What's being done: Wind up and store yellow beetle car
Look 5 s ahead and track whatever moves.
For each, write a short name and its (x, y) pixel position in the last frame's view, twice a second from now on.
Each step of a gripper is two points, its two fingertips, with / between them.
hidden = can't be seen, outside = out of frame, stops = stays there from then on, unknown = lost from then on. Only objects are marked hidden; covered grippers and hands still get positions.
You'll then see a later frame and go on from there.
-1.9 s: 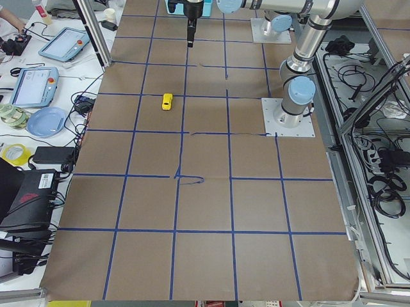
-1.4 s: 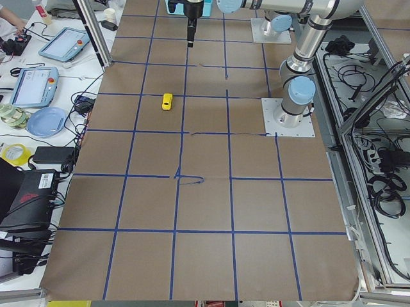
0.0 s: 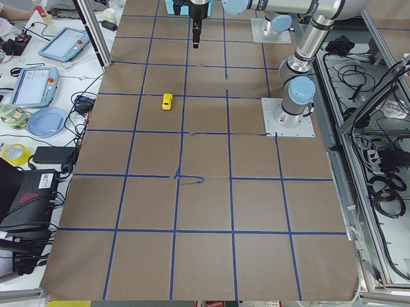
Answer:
robot's left gripper: (196, 48)/(196, 35) (194, 49)/(195, 36) (193, 49)/(195, 37) (191, 51)/(194, 38) (187, 52)/(192, 40) (174, 61)/(186, 52) (165, 75)/(181, 71) (158, 89)/(174, 89) (157, 96)/(173, 95) (158, 99)/(174, 100) (158, 100)/(174, 101)

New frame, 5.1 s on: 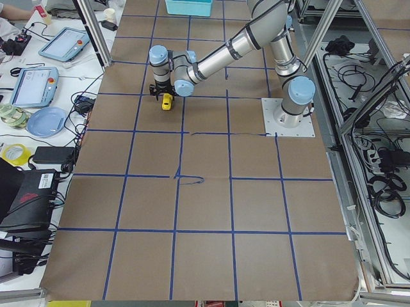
yellow beetle toy car: (167, 102) (167, 101) (166, 101) (165, 101) (166, 102) (166, 105) (165, 109) (165, 114) (165, 120) (165, 122) (165, 124)
robot's left gripper: (159, 100)/(174, 100) (160, 100)/(173, 100) (161, 100)/(173, 100) (163, 100)/(170, 100) (163, 101)/(170, 101) (164, 103)/(171, 103) (163, 107)/(171, 108) (162, 113)/(170, 113) (162, 117)/(170, 118) (163, 120)/(171, 120) (163, 121)/(171, 121)

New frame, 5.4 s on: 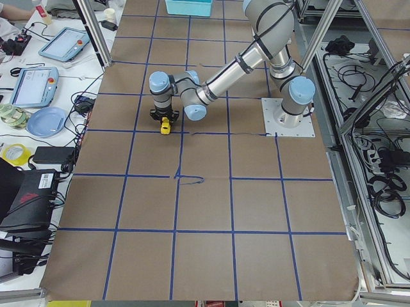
yellow beetle toy car: (165, 125) (170, 98) (175, 71) (180, 38) (182, 19) stops
robot's left gripper: (163, 124)/(171, 124) (161, 124)/(173, 124) (160, 122)/(173, 122) (159, 101)/(173, 99) (163, 74)/(177, 67) (170, 64)/(180, 54) (181, 50)/(186, 40) (186, 46)/(188, 35) stops
robot's right gripper: outside outside outside outside outside outside outside (187, 3)/outside (190, 16)/(184, 9) (193, 20)/(181, 17) (192, 14)/(180, 13)

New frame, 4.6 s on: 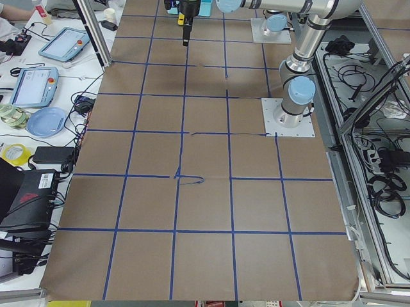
robot's right gripper: (193, 19)/(180, 16) (192, 14)/(179, 14) (190, 17)/(178, 17) (190, 18)/(178, 19) (189, 20)/(179, 21) (185, 18)/(179, 18) (181, 12)/(174, 11) (181, 4)/(174, 3) outside outside outside

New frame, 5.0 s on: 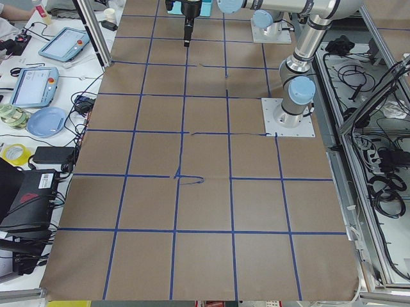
robot's right gripper: outside (195, 1)/(189, 1) (196, 4)/(191, 4) (197, 4)/(191, 4) (199, 2)/(188, 2) outside outside outside outside outside outside

